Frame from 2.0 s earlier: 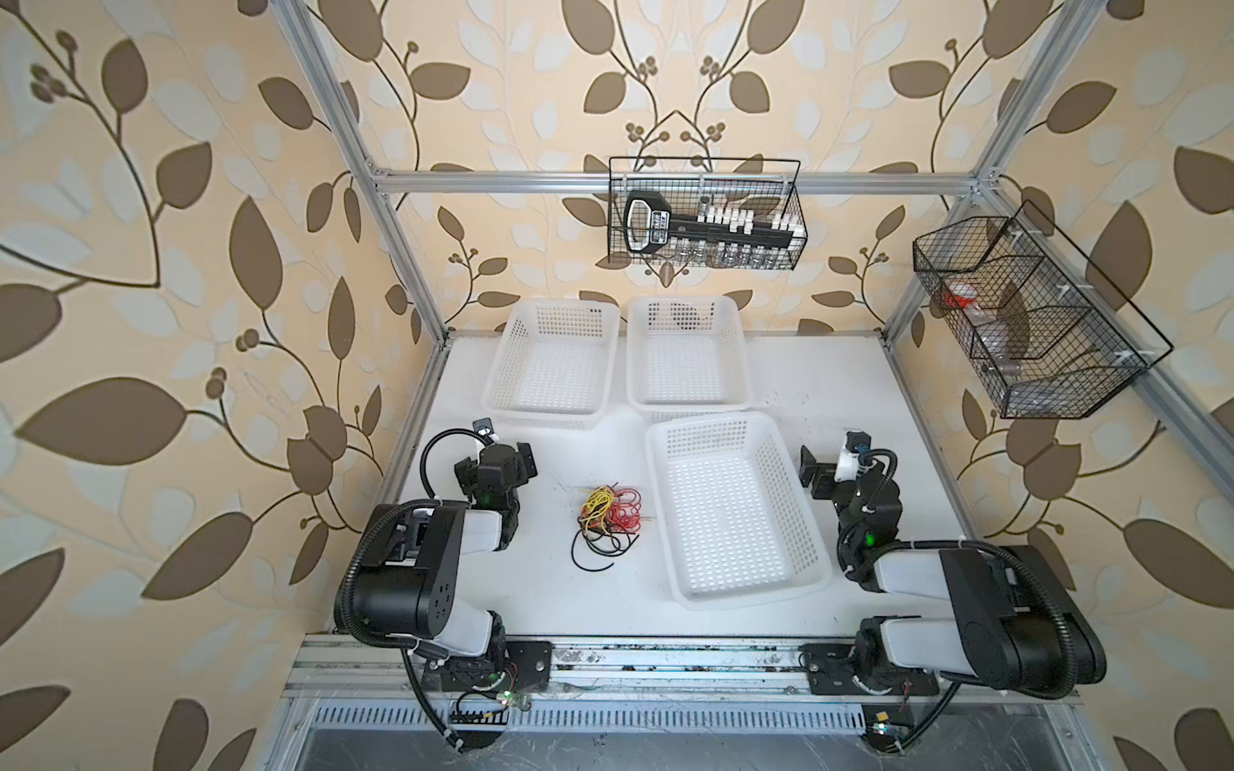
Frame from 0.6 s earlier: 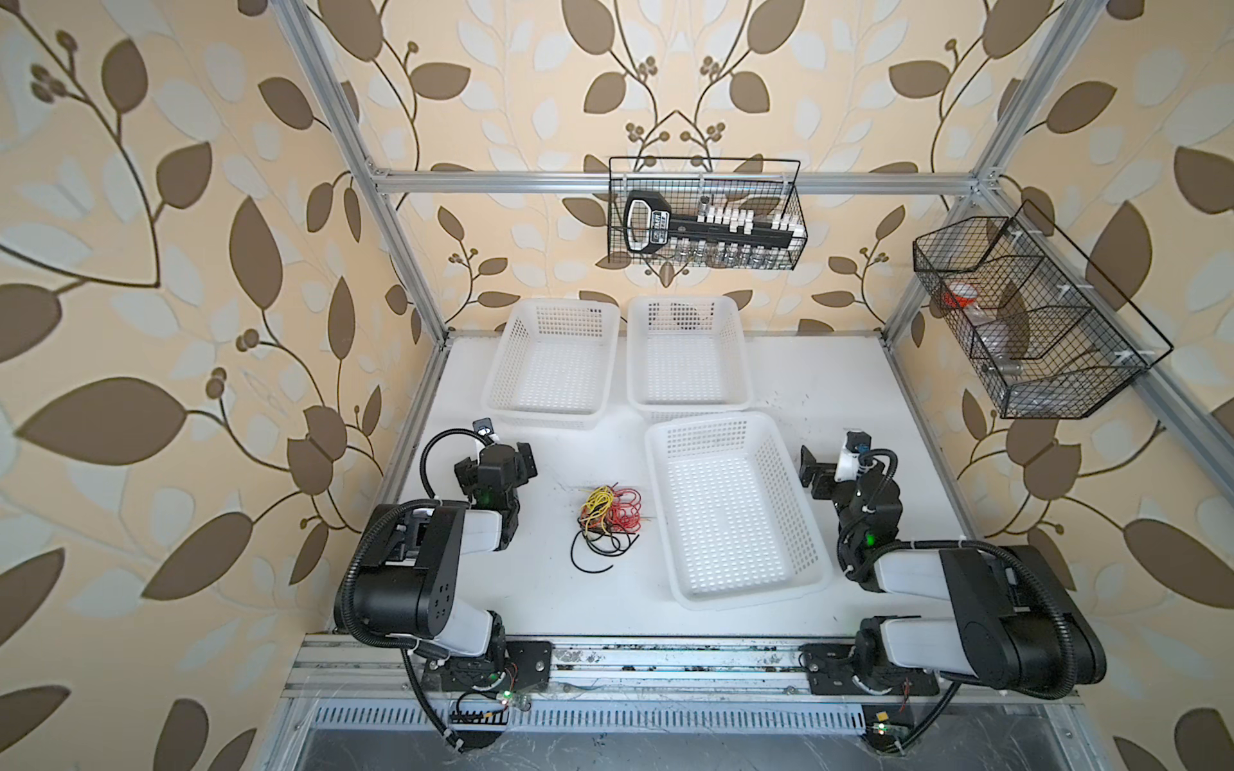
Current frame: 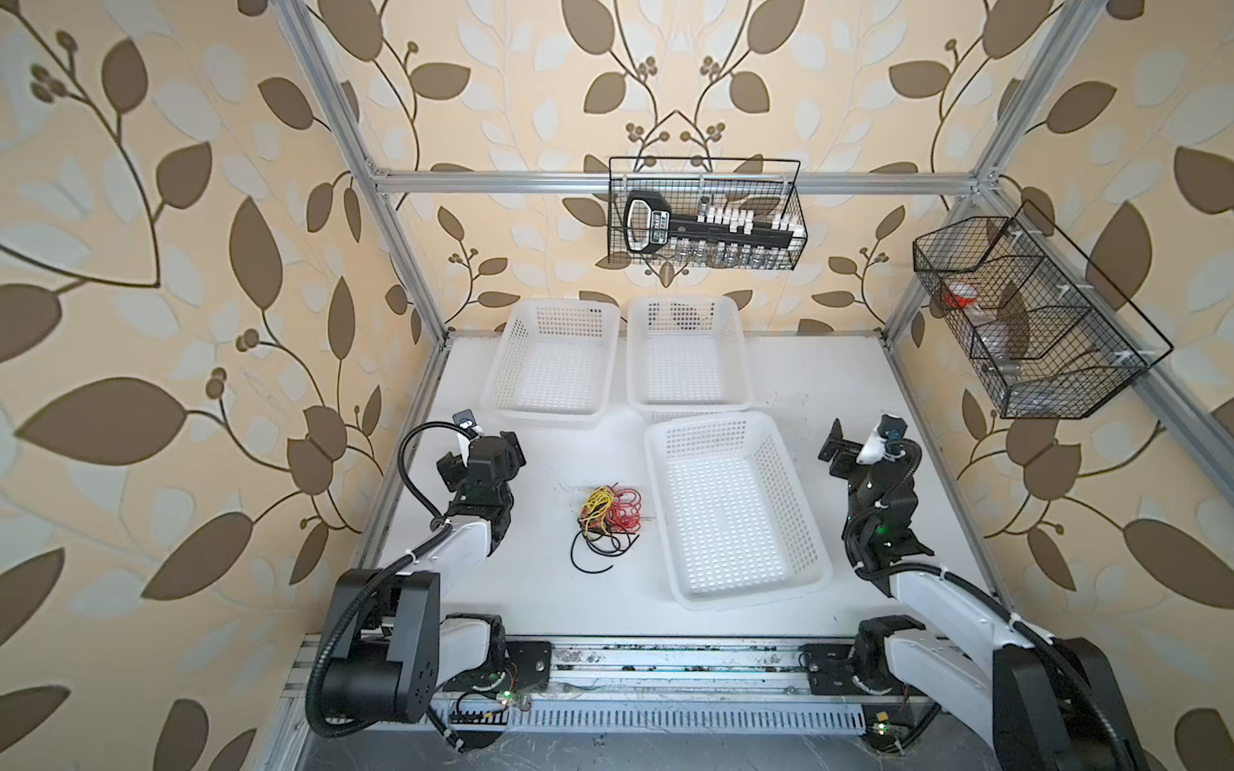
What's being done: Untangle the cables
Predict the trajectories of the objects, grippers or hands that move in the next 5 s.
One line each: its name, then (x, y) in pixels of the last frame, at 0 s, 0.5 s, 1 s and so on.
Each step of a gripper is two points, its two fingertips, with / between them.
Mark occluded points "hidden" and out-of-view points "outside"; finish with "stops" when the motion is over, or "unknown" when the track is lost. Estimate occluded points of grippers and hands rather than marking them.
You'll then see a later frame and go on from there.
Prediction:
yellow cable: (598, 505) (598, 505) (598, 505) (598, 505) (598, 505) (598, 505) (598, 506) (596, 508) (592, 508) (591, 487) (596, 459)
yellow cable: (598, 515) (598, 515) (598, 515) (598, 515) (598, 515) (598, 515) (598, 515) (596, 516) (592, 515) (591, 495) (593, 469)
red cable: (623, 511) (623, 511) (623, 511) (623, 511) (623, 512) (623, 513) (623, 515) (621, 518) (614, 520) (608, 507) (611, 484)
black cable: (602, 540) (602, 540) (602, 540) (602, 540) (602, 540) (602, 540) (602, 541) (601, 542) (590, 541) (577, 518) (580, 486)
left gripper: (445, 457)/(511, 434) (451, 474)/(517, 434) (511, 484)/(550, 461) (551, 488)/(572, 476) (556, 492)/(572, 480) (556, 501)/(570, 488) (555, 501)/(567, 488) (553, 501)/(565, 488) (554, 502)/(566, 488) (555, 502)/(566, 489) (558, 492)/(571, 481)
right gripper: (835, 422)/(895, 439) (819, 407)/(872, 424) (724, 444)/(762, 455) (652, 476)/(680, 484) (623, 491)/(647, 500) (609, 490)/(632, 502) (604, 491)/(625, 502) (600, 492)/(616, 502) (596, 491)/(606, 498) (599, 473)/(606, 479) (609, 448)/(614, 454)

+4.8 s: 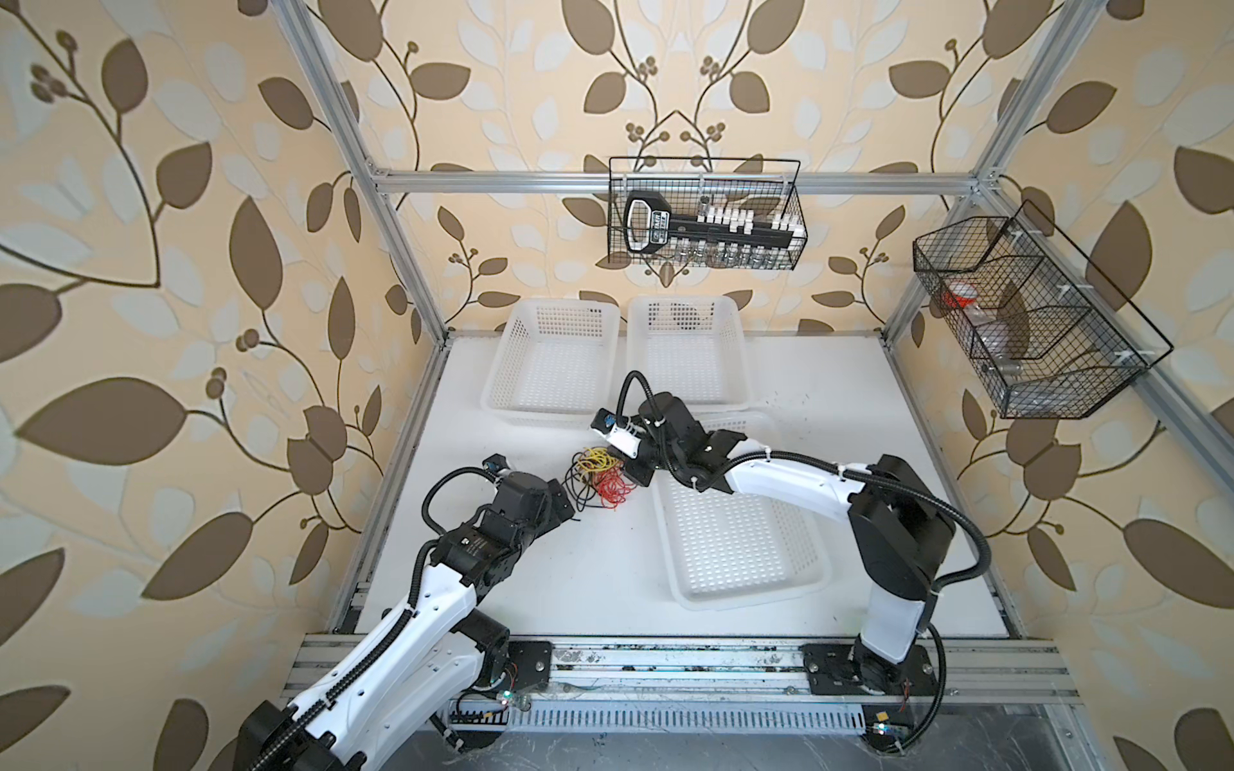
yellow cable: (596, 463) (597, 455) (592, 450) (584, 455) (592, 453) (604, 449) (599, 444) (605, 437) (607, 434) (593, 431) (609, 420)
yellow cable: (592, 472) (595, 464) (591, 460) (585, 465) (591, 483) (600, 503) (597, 505) (593, 506) stops
black cable: (580, 490) (580, 480) (579, 473) (569, 480) (586, 502) (609, 528) (605, 528) (599, 529) (591, 529) (583, 527) (581, 526)
left gripper: (553, 501)/(565, 488) (565, 479)/(581, 470) (573, 468)/(589, 462) (567, 477)/(578, 471) (567, 475)/(580, 470) (569, 468)/(586, 465) (575, 465)/(588, 462) (578, 462)/(587, 459) (569, 461)/(576, 458) (559, 459)/(565, 456) (569, 447)/(576, 445)
right gripper: (607, 451)/(613, 457) (611, 445)/(616, 450) (605, 442)/(611, 448) (597, 443)/(603, 449) (604, 441)/(609, 447) (615, 438)/(619, 443) (610, 433)/(614, 439) (621, 428)/(625, 434) (657, 415)/(663, 423) (656, 421)/(667, 422) (611, 467)/(624, 451)

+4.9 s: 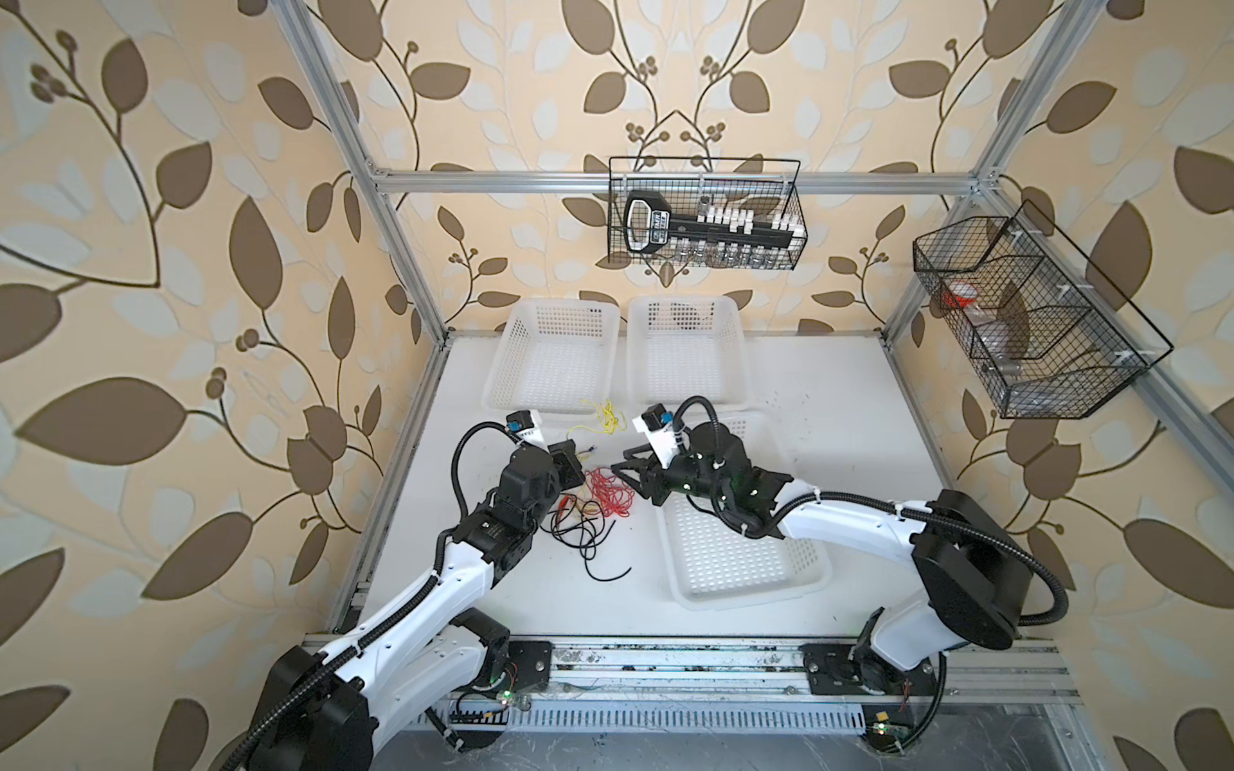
yellow cable: (607, 420) (617, 419) (627, 417) (625, 417) (605, 420) (590, 384) (600, 388) (607, 385) (599, 384) (578, 379) (573, 363)
yellow cable: (586, 509) (591, 502) (596, 496) (598, 494) (594, 501) (573, 474) (575, 474) (579, 474) (588, 471) (605, 466) (617, 473)
red cable: (609, 493) (612, 494) (615, 495) (615, 496) (611, 499) (582, 476) (582, 476) (585, 478) (593, 475) (607, 471) (618, 483)
left gripper: (567, 447)/(575, 445) (576, 444)/(583, 442) (585, 441)/(592, 439) (584, 442)/(591, 440) (569, 447)/(575, 445) (567, 411)/(573, 409) (573, 413)/(579, 411) (573, 410)/(579, 408) (568, 412)/(574, 410) (563, 409)/(568, 407) (563, 385)/(569, 383)
right gripper: (611, 468)/(625, 451) (608, 464)/(619, 450) (605, 459)/(614, 450) (606, 461)/(613, 454) (611, 470)/(617, 466) (611, 470)/(623, 457) (596, 470)/(611, 454) (579, 466)/(593, 452) (581, 461)/(590, 453) (595, 467)/(598, 463) (601, 472)/(605, 468)

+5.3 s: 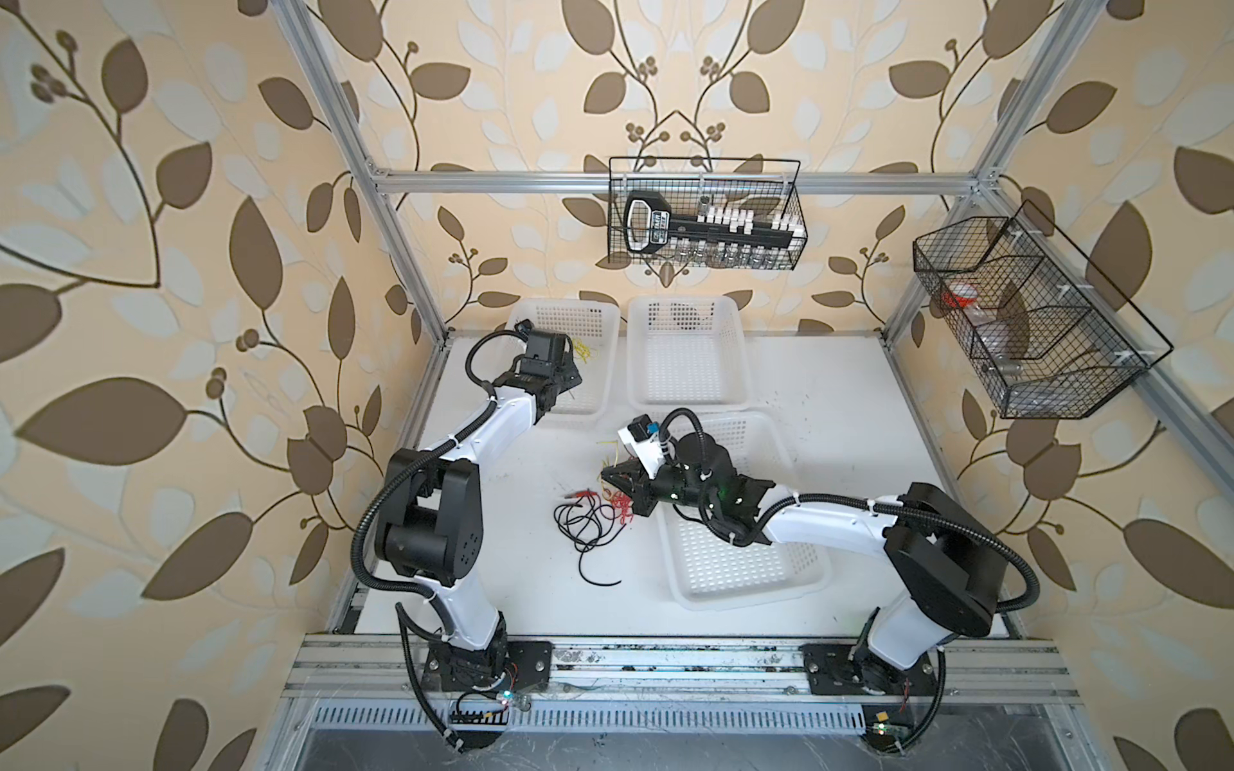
yellow cable: (578, 353) (584, 384) (573, 389) stops
yellow cable: (619, 482) (619, 482) (621, 478) (619, 470) (617, 465) (617, 459) (615, 463) (614, 463) (613, 464) (605, 462) (604, 452)
red cable: (617, 497) (617, 499) (621, 495) (621, 488) (621, 482) (623, 480) (621, 482) (621, 482) (621, 482) (614, 476) (611, 470)
left gripper: (569, 366)/(575, 364) (577, 385)/(582, 382) (565, 380)/(586, 374) (551, 407)/(571, 401) (569, 447)/(594, 443) (590, 468)/(615, 463) (592, 463)/(613, 459) (593, 460)/(609, 457) (594, 457)/(604, 455) (586, 451)/(594, 449) (589, 446)/(596, 444)
right gripper: (600, 474)/(604, 470) (602, 476)/(605, 472) (607, 470)/(611, 466) (605, 455)/(609, 451) (604, 451)/(607, 447) (600, 445)/(604, 441) (598, 449)/(602, 445) (598, 448)/(602, 444) (598, 447)/(602, 444) (607, 463)/(615, 455) (622, 479)/(634, 467)

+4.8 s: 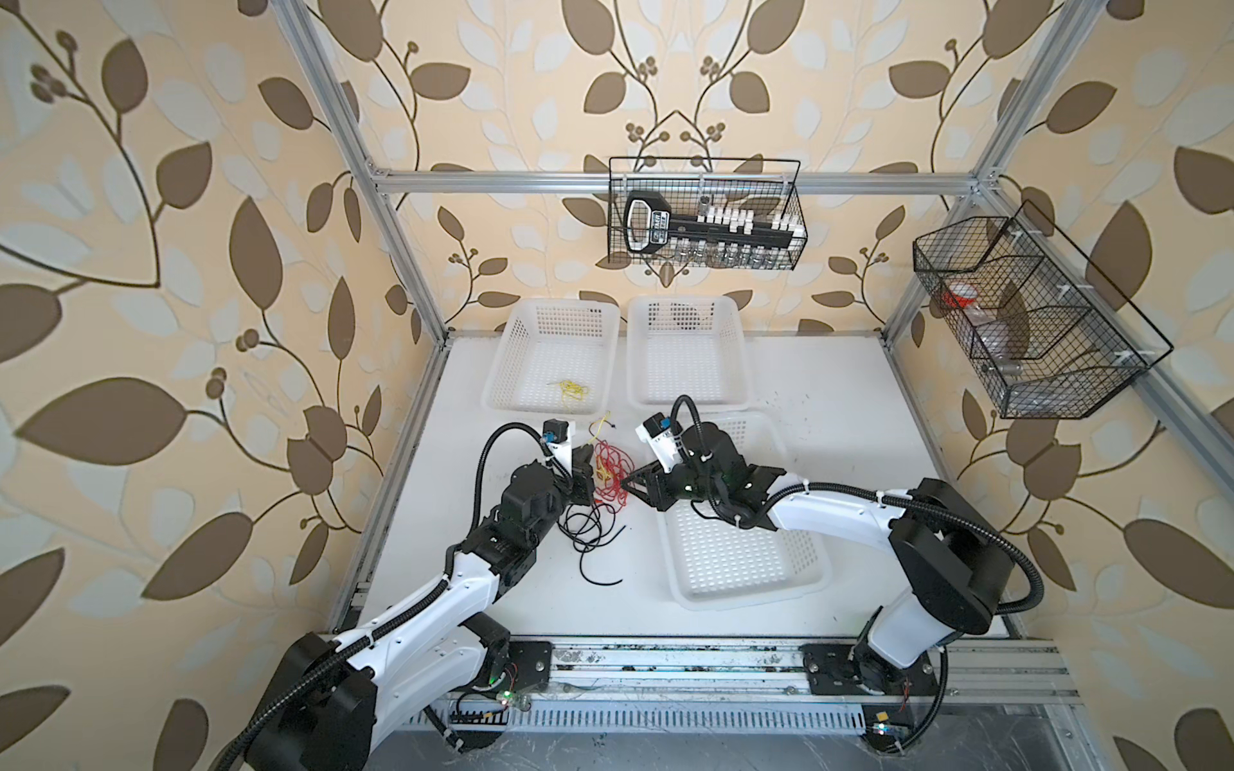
yellow cable: (602, 455) (609, 448) (619, 445) (619, 445) (615, 447) (611, 442) (606, 438) (587, 433) (529, 422) (540, 407) (563, 385)
red cable: (609, 472) (615, 467) (619, 472) (619, 472) (618, 472) (611, 474) (607, 476) (614, 479) (617, 482) (617, 486) (611, 497)
left gripper: (584, 451)/(592, 449) (595, 438)/(603, 436) (604, 436)/(611, 434) (605, 438)/(613, 436) (604, 435)/(611, 434) (604, 433)/(611, 431) (599, 430)/(606, 428) (566, 432)/(574, 430) (514, 410)/(522, 408) (528, 397)/(536, 395) (557, 368)/(565, 366)
right gripper: (621, 484)/(632, 472) (623, 473)/(636, 460) (621, 447)/(634, 432) (617, 445)/(630, 430) (616, 457)/(630, 441) (607, 454)/(618, 443) (608, 451)/(613, 446) (614, 454)/(618, 451) (618, 460)/(622, 456) (617, 465)/(621, 461) (611, 474)/(615, 470)

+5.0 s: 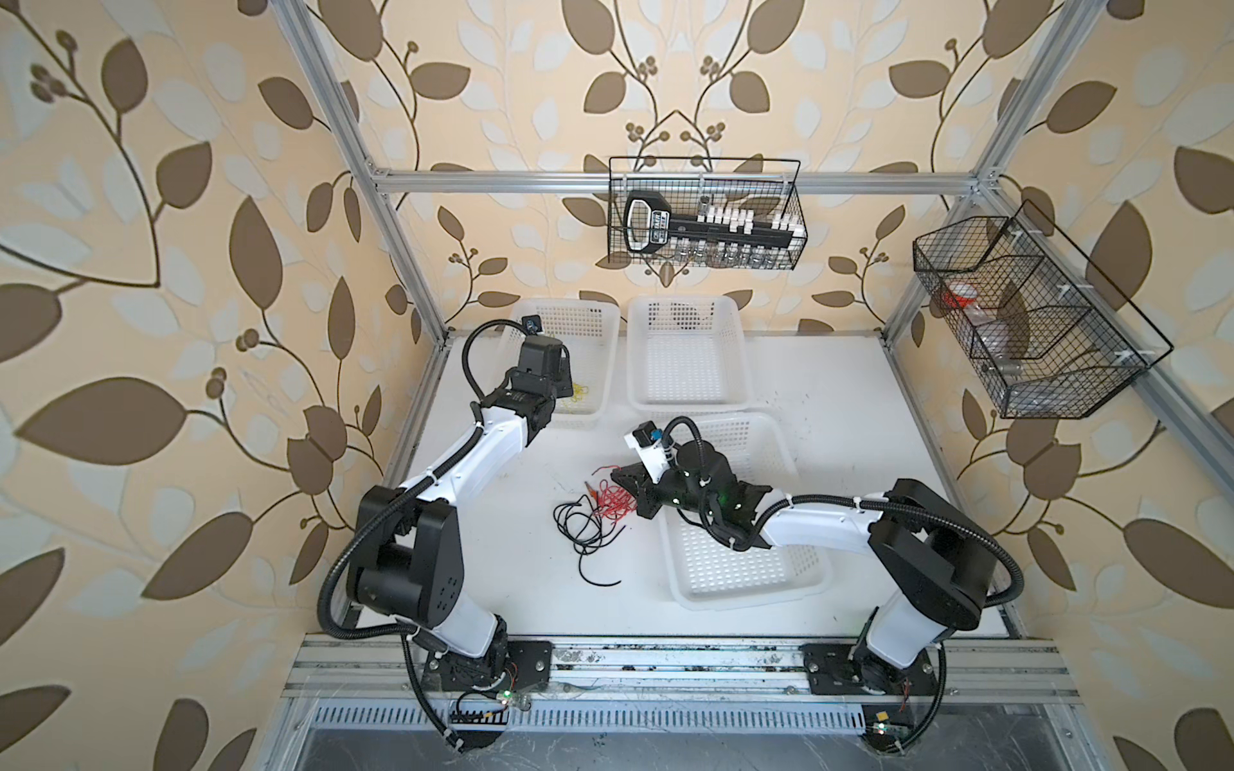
left gripper: (557, 368)/(565, 366) (569, 382)/(577, 380) (567, 366)/(593, 362) (568, 400)/(595, 396) (565, 441)/(590, 438) (559, 486)/(580, 482) (559, 511)/(576, 506) (561, 518)/(572, 514) stops
right gripper: (611, 474)/(615, 470) (611, 472)/(615, 468) (611, 472)/(615, 468) (608, 466)/(612, 463) (604, 459)/(607, 455) (607, 453)/(611, 449) (603, 450)/(608, 446) (592, 463)/(602, 452) (583, 493)/(597, 479) (584, 505)/(596, 494) (586, 504)/(595, 495)

